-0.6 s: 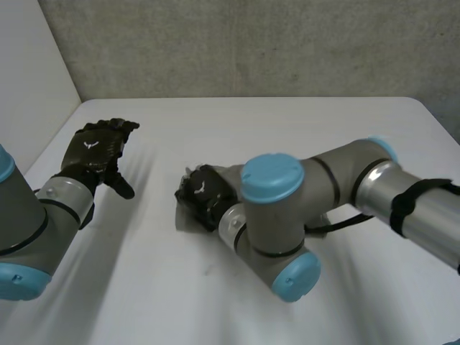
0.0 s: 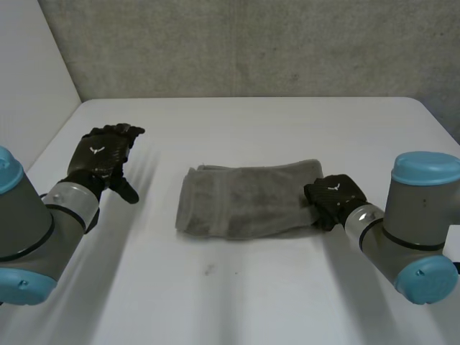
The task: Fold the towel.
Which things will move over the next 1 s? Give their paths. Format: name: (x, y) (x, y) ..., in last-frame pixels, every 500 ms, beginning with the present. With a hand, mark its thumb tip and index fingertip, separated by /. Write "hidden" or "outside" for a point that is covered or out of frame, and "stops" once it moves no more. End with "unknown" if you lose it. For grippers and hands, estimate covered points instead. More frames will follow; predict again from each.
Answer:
gray towel: (250, 201) (254, 203) (243, 208)
left robot hand: (135, 200)/(143, 131) (156, 167)/(165, 90) (198, 179)/(206, 109)
right robot hand: (316, 224)/(307, 201) (264, 162)/(252, 148) (270, 198)/(249, 137)

